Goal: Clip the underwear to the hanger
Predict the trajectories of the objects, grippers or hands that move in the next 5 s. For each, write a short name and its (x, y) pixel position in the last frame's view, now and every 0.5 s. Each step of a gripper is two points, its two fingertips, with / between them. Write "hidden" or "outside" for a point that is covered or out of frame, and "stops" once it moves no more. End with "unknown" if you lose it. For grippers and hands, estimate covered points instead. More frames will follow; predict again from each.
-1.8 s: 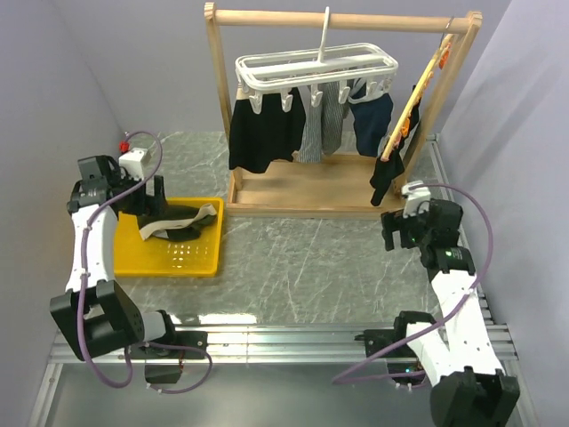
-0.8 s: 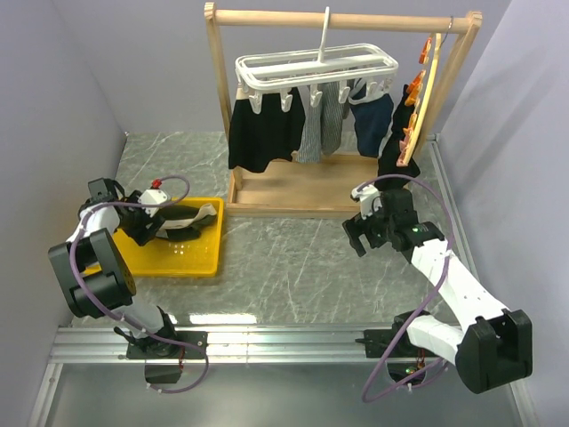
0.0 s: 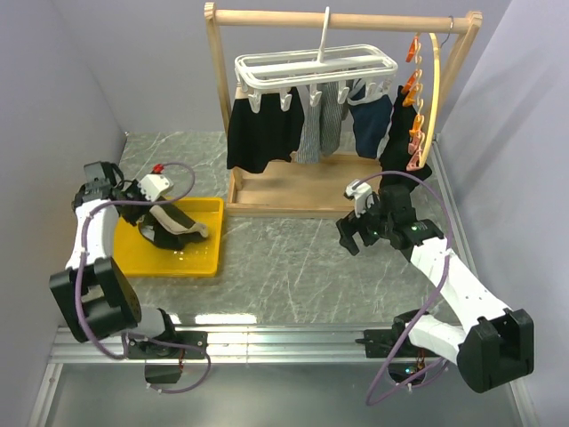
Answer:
olive green underwear with beige waistband: (171, 225) (194, 217) (235, 219) (272, 242) (283, 248) (283, 248) (283, 248) (305, 243) (305, 255) (305, 278) (309, 268)
robot's left gripper: (147, 212)/(147, 212) (186, 198)/(186, 198) (224, 189)/(224, 189) (269, 220)/(269, 220) (276, 214)/(276, 214) (274, 209)/(274, 209) (278, 211)/(278, 211) (271, 228)/(271, 228) (258, 239)/(258, 239) (256, 273)/(256, 273) (269, 232)/(269, 233)
robot's right gripper: (340, 242)/(361, 223) (318, 239)/(334, 217) (317, 239)/(331, 215) (330, 258)/(342, 235) (322, 258)/(336, 240) (308, 262)/(321, 253) (305, 264)/(312, 263) (332, 242)/(332, 242) (355, 245)/(355, 245) (356, 263)/(356, 263) (351, 241)/(351, 241)

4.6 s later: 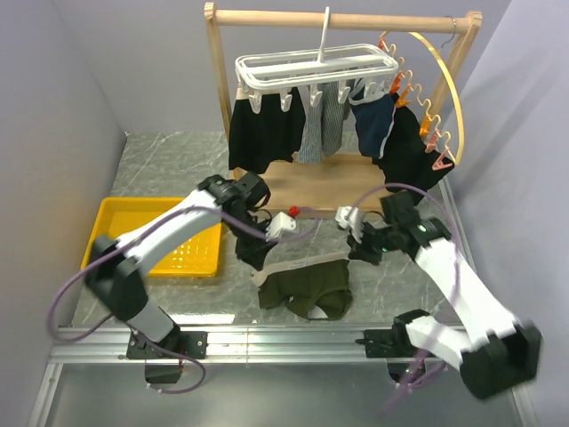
olive green underwear with beige waistband: (306, 285) (310, 263) (310, 256) (310, 256) (310, 256) (310, 255) (309, 232) (303, 250) (295, 285) (293, 279) (292, 276)
robot's left gripper: (261, 268)/(261, 269) (270, 232)/(272, 235) (252, 209)/(262, 218) (270, 217)/(278, 223) (269, 222)/(277, 226) (277, 219)/(278, 219) (263, 211)/(263, 211) (246, 234)/(246, 234) (253, 249)/(253, 249) (260, 238)/(261, 239) (230, 198)/(250, 220)
robot's right gripper: (350, 256)/(350, 256) (352, 243)/(352, 243) (351, 247)/(351, 247) (352, 246)/(352, 246) (352, 245)/(352, 245) (352, 245)/(352, 245) (361, 227)/(361, 227) (365, 244)/(365, 244) (349, 264)/(349, 264) (338, 250)/(342, 241) (344, 228)/(360, 205)

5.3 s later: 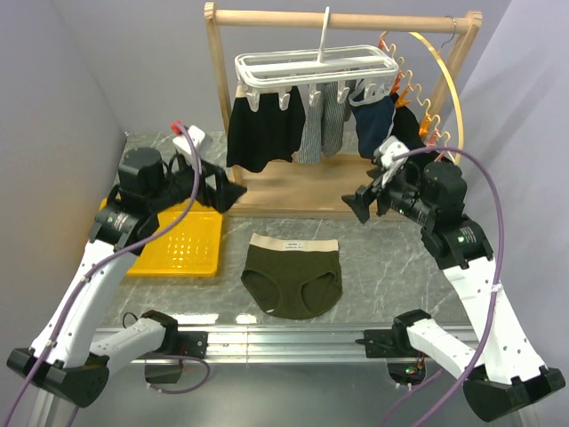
robot's left gripper: (219, 169)/(245, 187) (235, 130)/(257, 147) (239, 111)/(258, 126) (249, 106)/(263, 118) (254, 104)/(261, 109) (256, 105)/(259, 107) (258, 107)/(261, 109) (257, 107)/(262, 111) (257, 103)/(265, 110) stops
robot's right gripper: (343, 196)/(367, 173) (330, 144)/(351, 125) (298, 129)/(316, 114) (271, 104)/(287, 94) (252, 102)/(268, 97) (249, 97)/(264, 95) (247, 97)/(262, 94) (250, 94)/(259, 92) stops

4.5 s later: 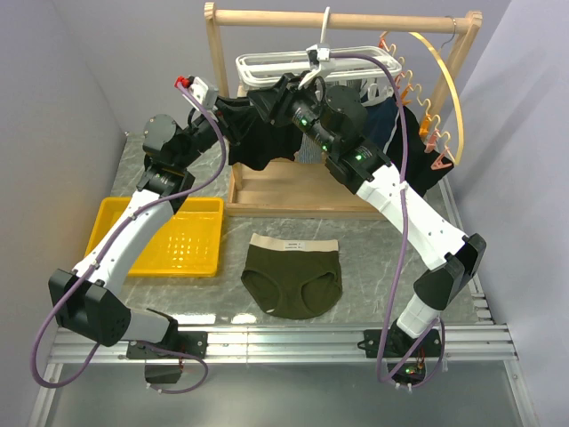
robot's left gripper: (258, 102)/(262, 105) (261, 103)/(264, 106) (243, 116)/(261, 133) (249, 103)/(261, 115) (261, 107)/(264, 110) (261, 105)/(264, 108) (243, 108)/(259, 124) (232, 114)/(249, 130) (253, 101)/(265, 113) (263, 104)/(267, 108) (265, 105)/(270, 109)
robot's right gripper: (247, 93)/(258, 91) (248, 94)/(257, 93) (249, 95)/(256, 93) (248, 95)/(254, 94) (249, 98)/(257, 97) (250, 99)/(258, 98) (251, 101)/(258, 101) (251, 103)/(257, 102) (253, 100)/(258, 100) (254, 97)/(263, 98) (259, 97)/(263, 98)

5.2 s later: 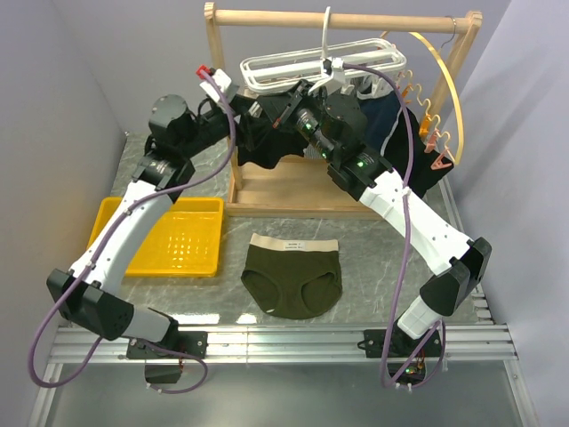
olive green underwear with beige waistband: (292, 276) (292, 276) (292, 276) (292, 276) (292, 276) (294, 277) (295, 277) (295, 276) (294, 274) (287, 265) (270, 244)
robot's left gripper: (255, 101)/(274, 119) (205, 145)/(220, 161) (240, 231)/(254, 240) (239, 241)/(262, 243) (250, 243)/(276, 244) (257, 246)/(269, 247) (252, 245)/(275, 248) (255, 248)/(278, 252) (266, 246)/(276, 248) (263, 247)/(263, 247) (260, 218)/(260, 218)
robot's right gripper: (261, 98)/(261, 98) (260, 99)/(260, 99) (258, 100)/(258, 100) (258, 100)/(258, 100) (259, 101)/(259, 101) (263, 99)/(263, 99) (263, 100)/(264, 100) (263, 99)/(264, 99) (264, 100)/(265, 100) (266, 105)/(266, 105) (266, 108)/(267, 108)

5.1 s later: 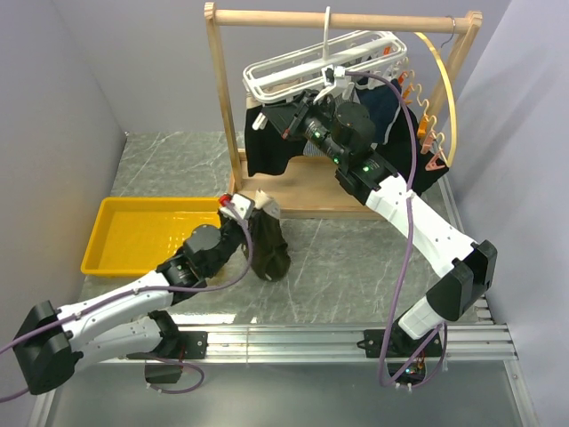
olive green underwear with beige waistband: (266, 238) (253, 200) (256, 182) (260, 175) (261, 174) (261, 170) (265, 168) (265, 166) (270, 169) (272, 162) (265, 162)
white plastic clip hanger: (324, 68) (322, 68) (320, 68) (317, 68) (316, 68) (315, 68) (314, 68) (311, 68) (317, 69) stops
robot's left gripper: (259, 209)/(259, 209) (240, 171)/(240, 171) (242, 151)/(242, 151) (247, 145)/(247, 145) (248, 140)/(248, 140) (249, 136)/(249, 136) (252, 132)/(252, 132) (254, 129)/(254, 129) (248, 137)/(258, 140) (237, 149)/(252, 153) (231, 150)/(247, 153)
robot's right gripper: (266, 108)/(266, 108) (263, 109)/(263, 109) (261, 108)/(261, 108) (259, 109)/(260, 109) (259, 110)/(259, 109) (258, 109)/(259, 109) (256, 110)/(261, 109) (249, 117)/(263, 112) (268, 151)/(284, 138) (311, 184)/(328, 170) (328, 185)/(344, 174)

